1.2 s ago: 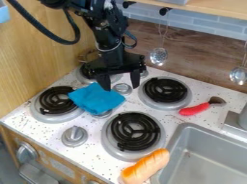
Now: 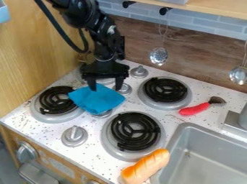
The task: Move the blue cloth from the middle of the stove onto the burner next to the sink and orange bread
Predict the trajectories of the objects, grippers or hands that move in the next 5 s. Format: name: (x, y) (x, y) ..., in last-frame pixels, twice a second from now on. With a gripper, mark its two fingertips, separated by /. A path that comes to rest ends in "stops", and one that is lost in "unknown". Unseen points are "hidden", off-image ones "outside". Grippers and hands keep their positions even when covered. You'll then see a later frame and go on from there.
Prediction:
blue cloth: (97, 98) (97, 98) (97, 98) (97, 97) (99, 99) (96, 109) (60, 138) (32, 163) (33, 157) (62, 135) (89, 128)
black robot gripper: (94, 91)/(118, 90) (93, 93)/(115, 93) (95, 95)/(114, 96) (101, 96)/(112, 96) (105, 98)/(112, 98) (103, 109)/(110, 110) (66, 126)/(74, 128) (43, 149)/(50, 151) (43, 140)/(50, 142) (68, 119)/(77, 120) (87, 112)/(101, 112)

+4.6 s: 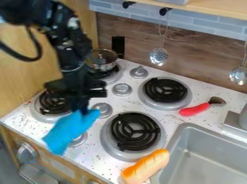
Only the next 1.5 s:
blue cloth: (70, 130) (93, 128) (116, 126) (139, 124)
black robot gripper: (76, 114)/(85, 115) (90, 111)/(105, 112) (104, 109)/(125, 108) (118, 106)/(146, 105)

